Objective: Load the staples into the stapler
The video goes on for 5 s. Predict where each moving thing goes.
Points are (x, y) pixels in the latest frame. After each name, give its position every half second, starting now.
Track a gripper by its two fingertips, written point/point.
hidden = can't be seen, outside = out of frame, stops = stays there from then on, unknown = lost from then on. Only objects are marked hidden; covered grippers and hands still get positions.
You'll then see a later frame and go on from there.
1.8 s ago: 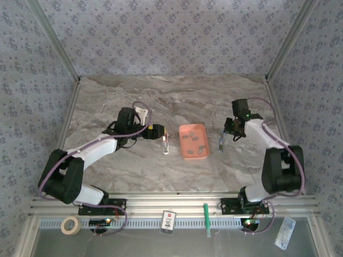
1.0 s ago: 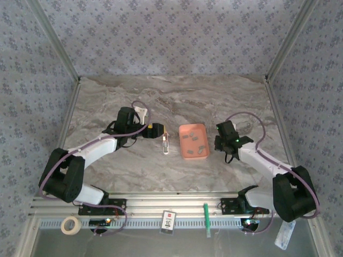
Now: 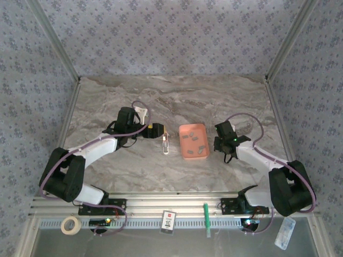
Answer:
robot's left gripper: (152, 127)/(164, 128) (152, 127)/(164, 128) (152, 127)/(164, 128) (152, 127)/(164, 128) (152, 127)/(164, 128) (152, 127)/(164, 128) (152, 127)/(164, 128) (153, 126)/(165, 127) (158, 127)/(168, 128) (162, 118)/(172, 120) (172, 120)/(181, 123)
robot's right gripper: (221, 144)/(223, 144) (221, 145)/(223, 146) (222, 147)/(223, 147) (219, 146)/(224, 147) (220, 143)/(228, 145) (218, 148)/(225, 149) (219, 148)/(224, 149) (220, 142)/(228, 144) (216, 138)/(224, 140) (224, 133)/(233, 137) (222, 129)/(230, 133)

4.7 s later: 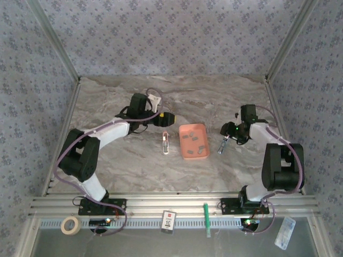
robot's left gripper: (165, 117)/(175, 119) (176, 122)/(185, 126) (180, 124)/(188, 128) (202, 120)/(211, 123) (213, 132)/(223, 134) (213, 132)/(224, 134) (216, 133)/(226, 134) (217, 133)/(226, 134) (222, 134)/(230, 134) (224, 140)/(233, 140) (216, 135)/(225, 135)
robot's right gripper: (223, 133)/(231, 137) (220, 129)/(227, 133) (221, 129)/(227, 133) (228, 145)/(233, 150) (228, 147)/(232, 152) (226, 149)/(229, 153) (226, 150)/(229, 154) (226, 149)/(229, 153) (226, 149)/(229, 152) (227, 148)/(230, 151) (231, 145)/(236, 150)

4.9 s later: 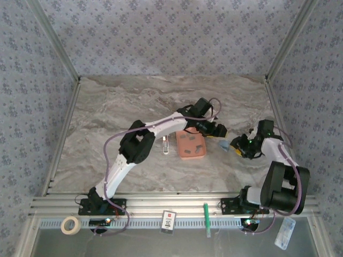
robot's left gripper: (217, 137)/(226, 137) (216, 133)/(225, 133) (216, 133)/(225, 134) (216, 133)/(225, 134) (211, 124)/(221, 124) (170, 126)/(181, 126) (160, 125)/(169, 125) (165, 130)/(173, 130) (165, 136)/(173, 134) (163, 136)/(172, 134) (154, 140)/(163, 138)
robot's right gripper: (231, 146)/(235, 150) (227, 141)/(233, 147) (227, 145)/(231, 149) (228, 145)/(230, 148) (229, 138)/(235, 143) (207, 139)/(214, 142) (184, 143)/(191, 144) (167, 155)/(172, 156) (167, 155)/(172, 158) (172, 150)/(178, 154) (170, 135)/(177, 138)

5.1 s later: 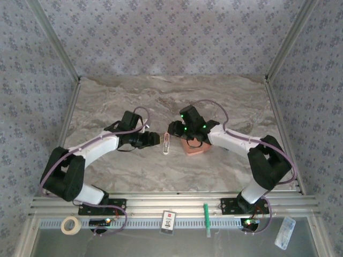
robot's left gripper: (153, 144)/(160, 142) (156, 157)/(158, 157) (160, 162)/(161, 161) (163, 157)/(164, 157) (162, 156)/(163, 155) (161, 154)/(162, 153) (157, 149)/(158, 148) (151, 147)/(153, 146) stops
robot's right gripper: (170, 130)/(178, 133) (165, 128)/(172, 129) (163, 133)/(168, 133) (164, 134)/(168, 135) (164, 136)/(168, 136) (163, 145)/(168, 145) (165, 143)/(172, 142) (163, 142)/(170, 141) (164, 146)/(170, 145) stops

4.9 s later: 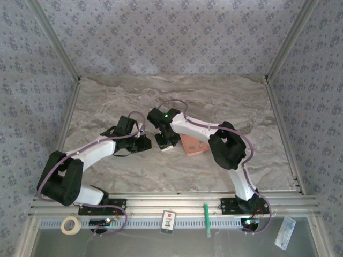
robot's left gripper: (150, 147)/(152, 146) (148, 146)/(150, 146) (146, 146)/(148, 146) (145, 146)/(147, 145) (145, 146)/(147, 145) (145, 146)/(147, 145) (145, 147)/(147, 146) (145, 147)/(147, 146) (144, 147)/(148, 145) (141, 144)/(152, 141) (109, 123)/(128, 120)
robot's right gripper: (165, 147)/(170, 145) (165, 148)/(171, 145) (162, 146)/(167, 144) (162, 145)/(165, 144) (162, 146)/(165, 145) (162, 146)/(166, 145) (162, 146)/(166, 145) (162, 146)/(166, 145) (164, 143)/(169, 141) (176, 133)/(185, 132) (220, 123)/(239, 126)

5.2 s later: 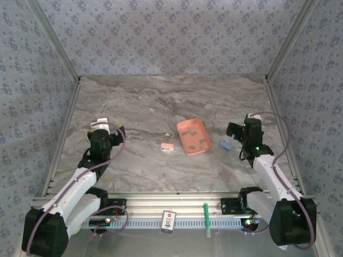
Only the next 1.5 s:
robot's left gripper: (99, 130)/(119, 126) (90, 133)/(110, 129) (96, 124)/(114, 121) (97, 124)/(115, 122)
robot's right gripper: (232, 126)/(252, 131) (233, 130)/(251, 134) (230, 124)/(248, 126) (229, 123)/(247, 124)

